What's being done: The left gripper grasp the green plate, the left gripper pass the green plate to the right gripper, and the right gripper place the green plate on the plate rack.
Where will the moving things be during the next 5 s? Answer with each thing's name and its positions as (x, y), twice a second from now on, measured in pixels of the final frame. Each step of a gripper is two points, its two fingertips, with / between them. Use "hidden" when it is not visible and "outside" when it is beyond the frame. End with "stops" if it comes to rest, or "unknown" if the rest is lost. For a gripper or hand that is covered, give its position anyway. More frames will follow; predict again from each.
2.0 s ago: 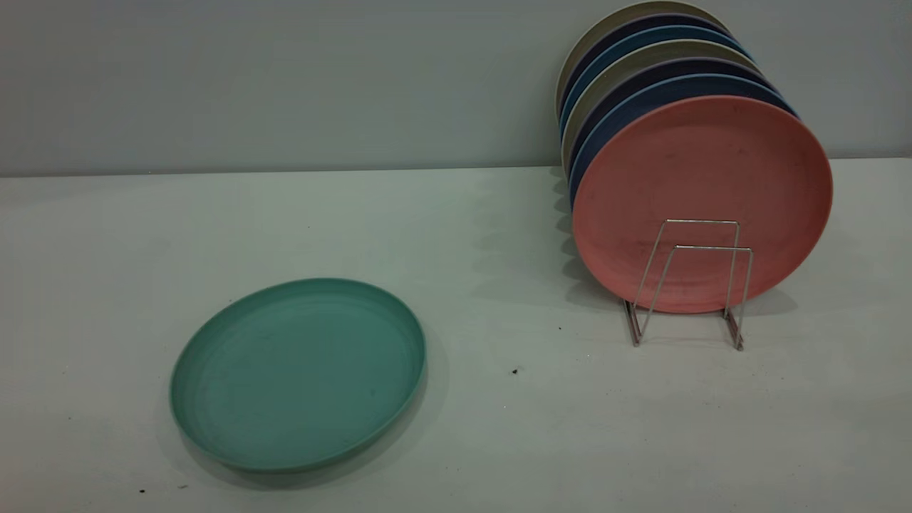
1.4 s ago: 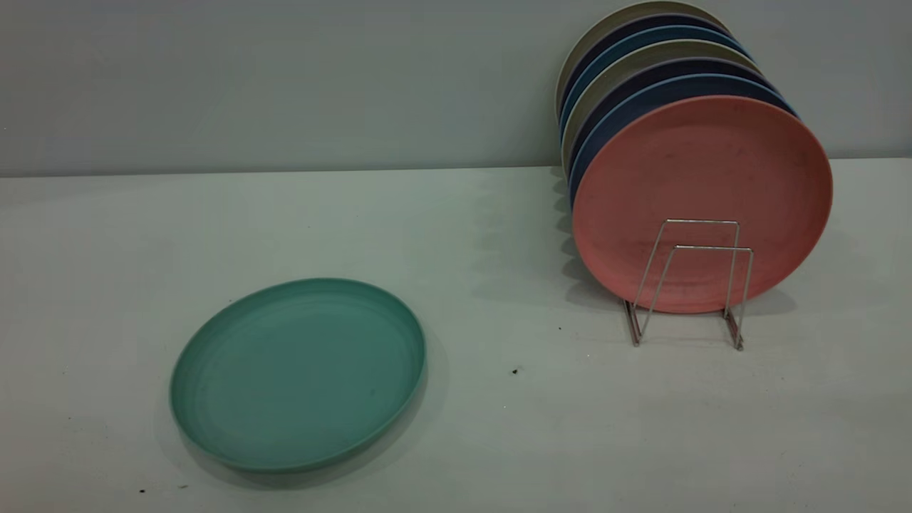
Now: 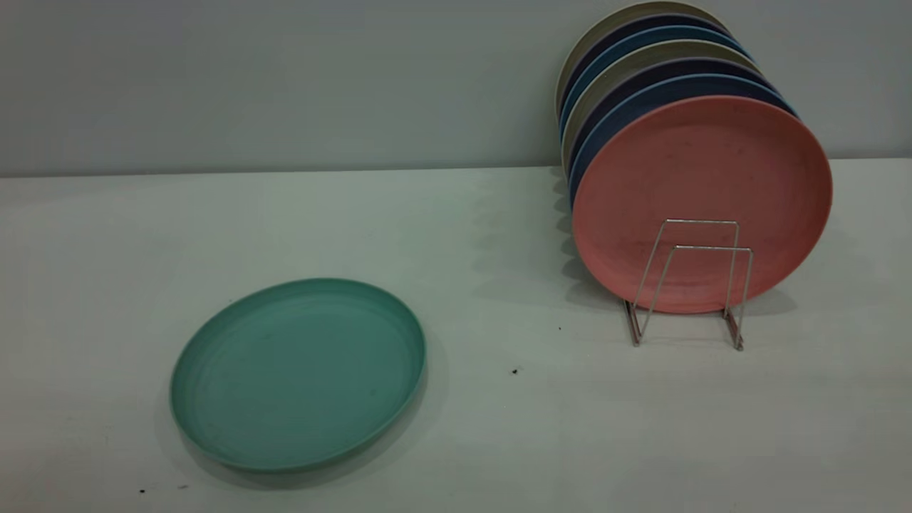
green plate: (298, 375) (298, 375) (298, 375) (298, 375) (298, 375) (300, 375) (310, 354) (325, 310) (349, 272) (396, 280) (434, 259)
robot's left gripper: outside outside outside/(11, 129) (80, 305)/(136, 299) (170, 358)/(214, 350) (196, 375)/(227, 368) (210, 369)/(213, 369) (231, 296)/(232, 296) (266, 229)/(267, 229) (321, 243)/(322, 243) (343, 235)/(344, 235)
robot's right gripper: outside outside (799, 60)/(852, 58) (554, 226)/(603, 220) (532, 214)/(581, 212) (531, 211)/(580, 209) (532, 211)/(581, 208) (529, 275)/(576, 273) (491, 227)/(530, 240) (476, 239)/(514, 255) (495, 239)/(508, 244)

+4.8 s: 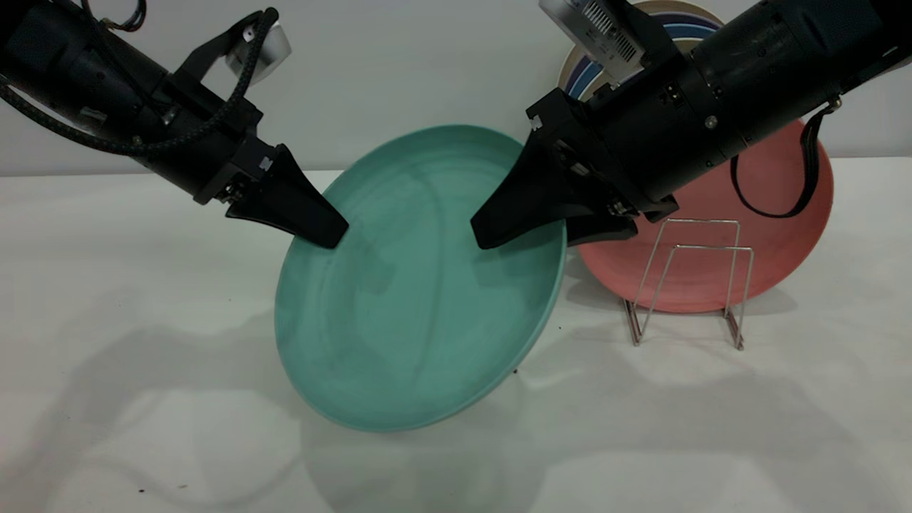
green plate: (420, 278) (450, 238) (479, 199) (526, 155) (593, 107) (656, 72) (703, 89) (725, 115) (717, 152) (711, 192) (704, 235)
robot's left gripper: (341, 236)/(341, 236) (343, 230)/(354, 229) (311, 160)/(335, 162) (308, 112)/(332, 108) (285, 115)/(308, 113) stops
robot's right gripper: (477, 233)/(507, 247) (495, 241)/(507, 244) (551, 183)/(557, 185) (615, 141)/(620, 143) (665, 89)/(668, 83) (718, 9)/outside (801, 2)/outside (777, 59)/(779, 49) (763, 118)/(765, 109) (756, 128)/(762, 104) (736, 50)/(746, 17)

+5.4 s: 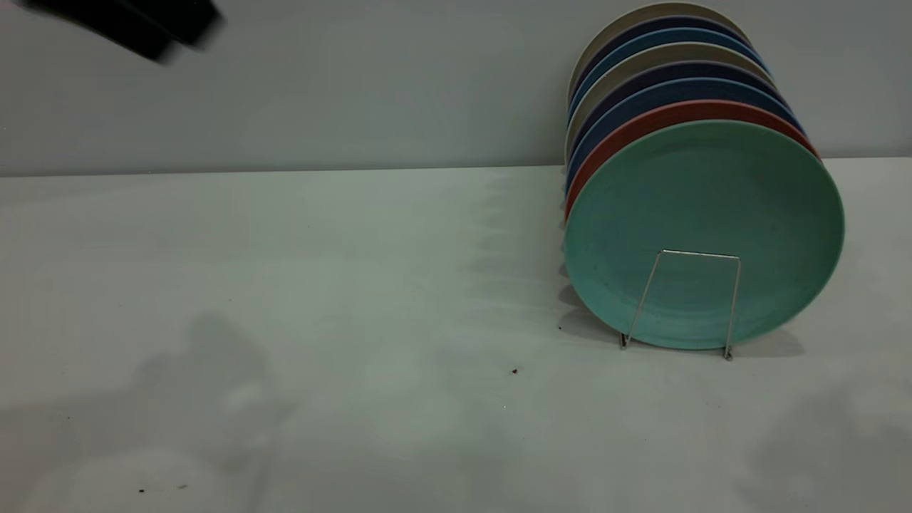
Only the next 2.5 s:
robot's left gripper: (172, 41)/(206, 24) outside outside outside outside outside

